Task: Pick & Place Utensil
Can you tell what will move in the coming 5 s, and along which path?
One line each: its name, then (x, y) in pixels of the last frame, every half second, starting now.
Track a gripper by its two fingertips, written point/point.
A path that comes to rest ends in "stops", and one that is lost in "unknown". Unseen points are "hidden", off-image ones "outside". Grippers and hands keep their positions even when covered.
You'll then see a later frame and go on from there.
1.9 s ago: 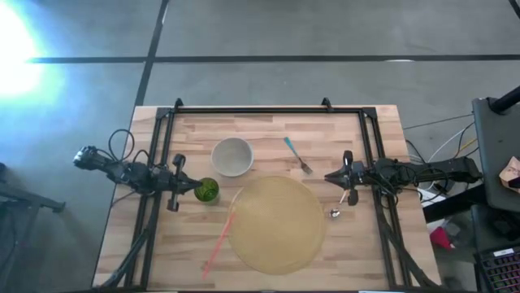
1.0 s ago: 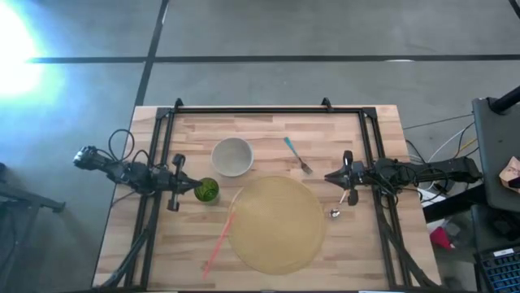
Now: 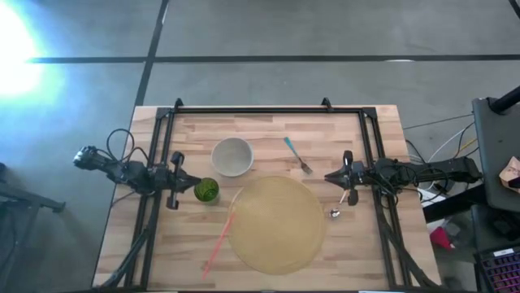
robot's left gripper: (201, 181)/(201, 183) (196, 163)/(195, 172) (197, 149)/(200, 158) (191, 149)/(196, 156) (193, 159)/(198, 164) (197, 169)/(202, 174) (198, 170)/(203, 177) (201, 174)/(205, 182) (202, 175)/(206, 182) (203, 181)/(204, 185) (208, 182)/(208, 182)

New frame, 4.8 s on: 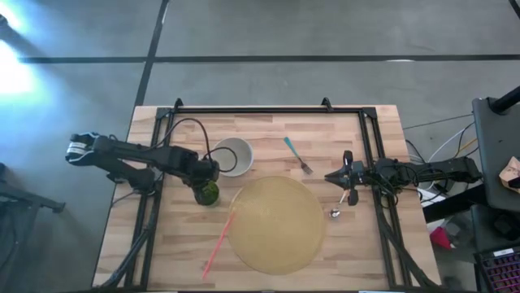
green cup: (207, 194) (223, 187) (234, 187) (245, 187) (247, 193) (247, 196) stops
robot's left gripper: (204, 183)/(204, 184) (217, 177)/(217, 178) (229, 171)/(229, 171) (238, 178)/(238, 178) (240, 184)/(241, 184) (241, 191)/(241, 191) (239, 192)/(239, 192) (238, 191)/(239, 193) (236, 191)/(241, 196) (244, 190)/(248, 196) (243, 188)/(248, 194)

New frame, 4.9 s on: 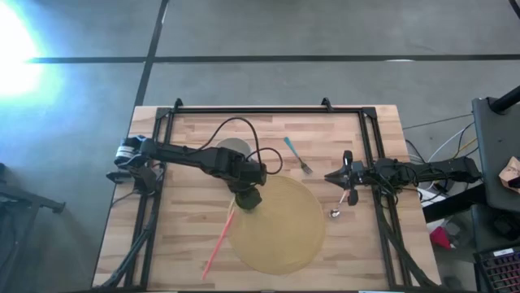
robot's left gripper: (243, 188)/(248, 194) (250, 184)/(254, 190) (261, 181)/(264, 189) (274, 202)/(275, 210) (278, 216)/(279, 223) (275, 221)/(275, 227) (257, 199)/(257, 205) (237, 164)/(239, 168) (223, 128)/(230, 134) (212, 125)/(220, 129) (210, 132)/(219, 136)
robot's right gripper: (324, 179)/(324, 177) (324, 179)/(324, 177) (324, 179)/(324, 177) (325, 177)/(325, 176) (328, 173)/(328, 171) (332, 171)/(330, 166) (330, 166)/(328, 159) (319, 159)/(321, 151) (319, 157)/(321, 149) (321, 161)/(323, 154) (322, 163)/(324, 155)

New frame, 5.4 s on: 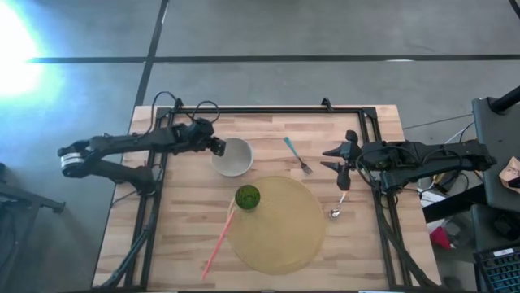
white bowl: (232, 157) (232, 157) (233, 157) (234, 157) (239, 149) (249, 135) (265, 146) (280, 179) (286, 211) (290, 225) (284, 227)
robot's left gripper: (211, 137)/(220, 141) (213, 143)/(222, 146) (214, 146)/(221, 149) (218, 150)/(219, 150) (223, 139)/(223, 139) (234, 123)/(234, 123) (249, 131)/(249, 131) (265, 160)/(265, 160) (270, 188)/(270, 188) (271, 207)/(271, 207) (265, 219)/(265, 219)

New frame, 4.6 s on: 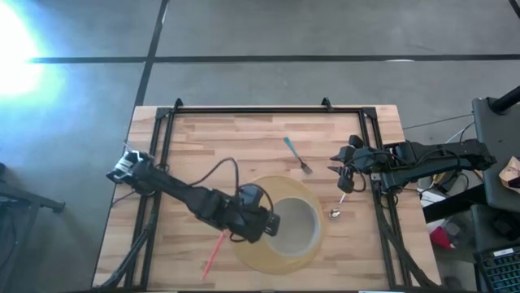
white bowl: (291, 227) (283, 227) (281, 232) (281, 237) (281, 238) stops
robot's left gripper: (271, 211)/(271, 211) (260, 218)/(260, 218) (258, 222)/(258, 222) (260, 226)/(260, 226) (260, 226)/(260, 226) (261, 224)/(261, 224) (259, 224)/(259, 224) (258, 225)/(260, 225) (256, 223)/(262, 227) (255, 220)/(261, 225) (259, 217)/(265, 223)

